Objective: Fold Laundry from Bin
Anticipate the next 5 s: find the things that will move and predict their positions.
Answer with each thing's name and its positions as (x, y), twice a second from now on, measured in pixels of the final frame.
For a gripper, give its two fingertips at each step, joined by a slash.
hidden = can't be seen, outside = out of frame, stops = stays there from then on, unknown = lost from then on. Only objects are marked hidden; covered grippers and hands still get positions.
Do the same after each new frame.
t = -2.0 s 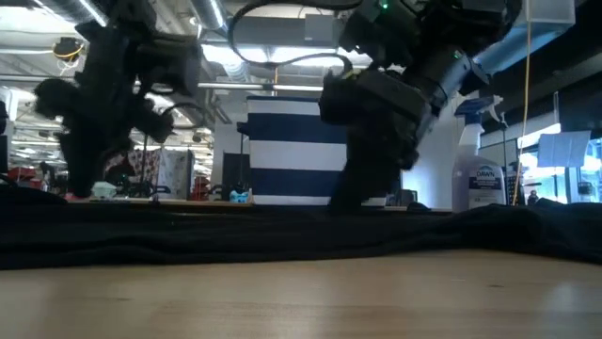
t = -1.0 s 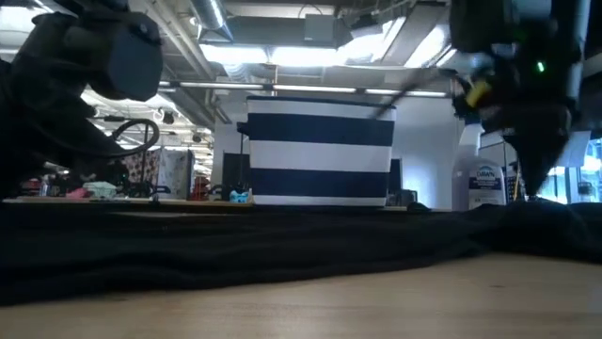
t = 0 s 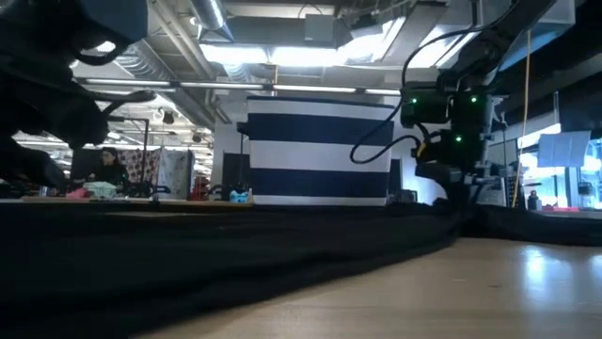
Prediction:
black garment: (254, 250) (254, 250) (254, 250) (254, 250) (301, 264) stops
robot's left gripper: outside outside (26, 210)/(26, 210) outside outside outside outside outside (8, 195)/outside outside outside
robot's right gripper: (455, 224)/(456, 223) (426, 213)/(427, 213) (374, 159)/(374, 160) (407, 231)/(407, 231) (454, 236)/(454, 235) (387, 153)/(388, 154) (331, 84)/(332, 86) (284, 111)/(285, 113) (301, 130)/(302, 131) (306, 135)/(307, 136) (309, 138)/(309, 139)

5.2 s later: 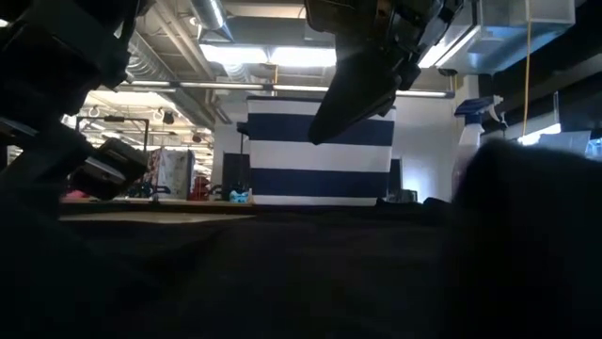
black garment: (306, 264) (306, 264) (309, 258) (292, 257) (268, 259) (265, 260) (268, 261) (266, 260) (262, 258) (259, 257) (257, 257)
robot's left gripper: outside outside (48, 243)/(48, 243) (44, 230)/(44, 230) (122, 158)/(122, 158) (84, 158)/(84, 158) (50, 166)/(50, 166) (69, 165)/(69, 165) (3, 186)/(2, 186) (9, 225)/outside (52, 234)/(41, 241)
robot's right gripper: (313, 142)/(314, 143) (317, 145)/(318, 146) (321, 148)/(321, 149) (318, 146)/(319, 147) (317, 159)/(318, 159) (305, 225)/(306, 225) (327, 238)/(328, 238) (347, 245)/(349, 244) (349, 244)/(350, 244) (350, 245)/(351, 244) (345, 246)/(346, 245)

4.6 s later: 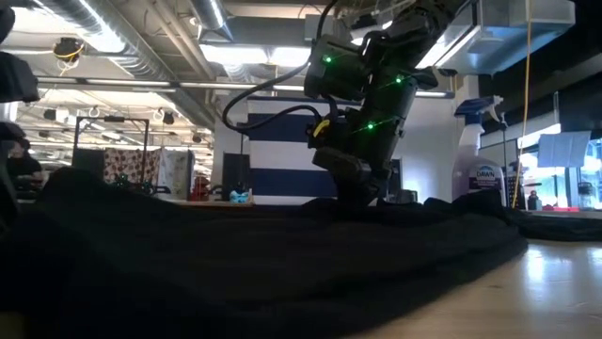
black garment: (259, 256) (256, 257) (252, 258) (246, 256) (246, 256) (248, 248) (251, 239) (256, 237) (256, 240) (253, 246) (252, 249)
robot's left gripper: (19, 231)/(1, 241) (60, 234)/(51, 240) (81, 216)/(58, 222) (81, 202)/(48, 202) (88, 216)/(86, 216) (86, 238)/(86, 238) (44, 210)/(44, 210) (4, 212)/(4, 212) outside outside outside
robot's right gripper: (350, 245)/(351, 245) (345, 246)/(346, 245) (340, 245)/(341, 245) (340, 245)/(341, 245) (340, 245)/(341, 245) (345, 247)/(346, 246) (350, 227)/(350, 227) (358, 233)/(358, 233) (346, 232)/(347, 232) (336, 230)/(336, 230) (329, 227)/(329, 227)

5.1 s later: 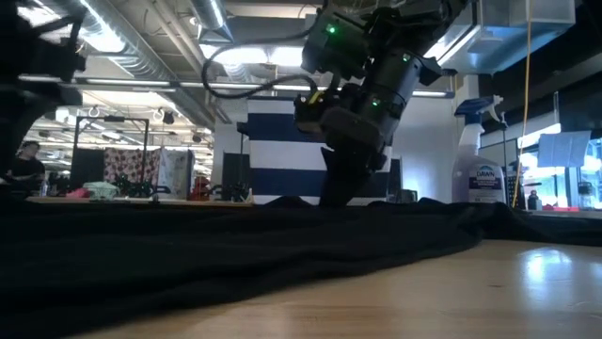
robot's right gripper: (321, 223)/(322, 223) (286, 199)/(287, 200) (287, 199)/(287, 200) (268, 161)/(268, 162) (314, 237)/(313, 237) (330, 262)/(328, 261) (329, 260)/(327, 260) (297, 223)/(296, 224) (294, 202)/(295, 202) (298, 204)/(299, 203) (304, 226)/(305, 226)

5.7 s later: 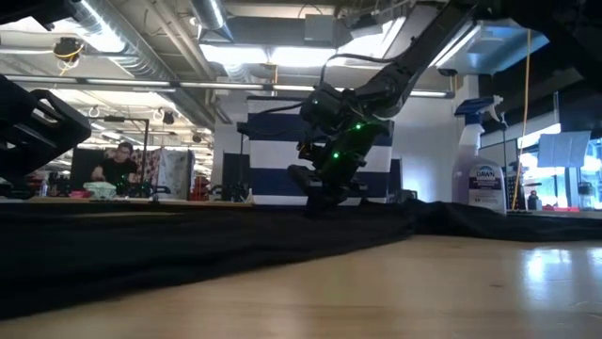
black garment: (245, 241) (245, 241) (245, 241) (245, 242) (258, 243) (277, 245) (277, 245) (277, 245) (280, 243) (303, 232) (307, 230)
robot's left gripper: outside outside outside outside outside outside outside outside (32, 237)/(24, 244) (97, 221)/(95, 230) (129, 211)/(126, 221)
robot's right gripper: (310, 222)/(311, 222) (316, 178)/(317, 178) (435, 202)/(436, 201) (502, 223)/(503, 223) (540, 241)/(541, 241) outside (456, 150)/(456, 151) (410, 191)/(410, 191) (427, 220)/(428, 220) (463, 222)/(463, 221) (457, 186)/(458, 186)

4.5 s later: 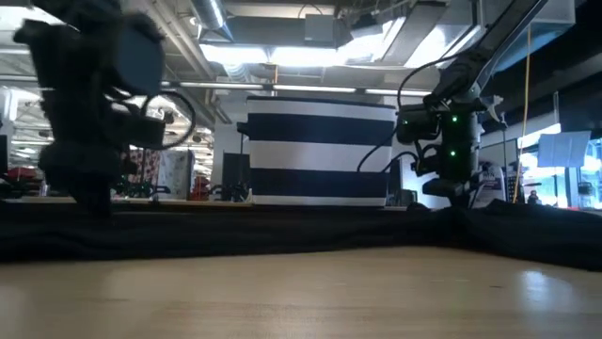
black garment: (303, 232) (307, 230) (312, 228) (315, 227) (315, 227) (325, 228) (348, 231) (363, 233) stops
robot's left gripper: (97, 221)/(95, 230) (129, 211)/(126, 221) (174, 175)/(173, 178) (277, 84)/(266, 76) (209, 184)/(198, 185) (116, 222)/(105, 231) (153, 219)/(143, 229) (166, 178)/(158, 184) (233, 77)/(215, 72) (255, 127)/(241, 126) (266, 130)/(256, 129)
robot's right gripper: (463, 222)/(463, 221) (457, 186)/(458, 186) (473, 143)/(473, 143) (526, 134)/(524, 134) outside outside outside outside outside outside outside

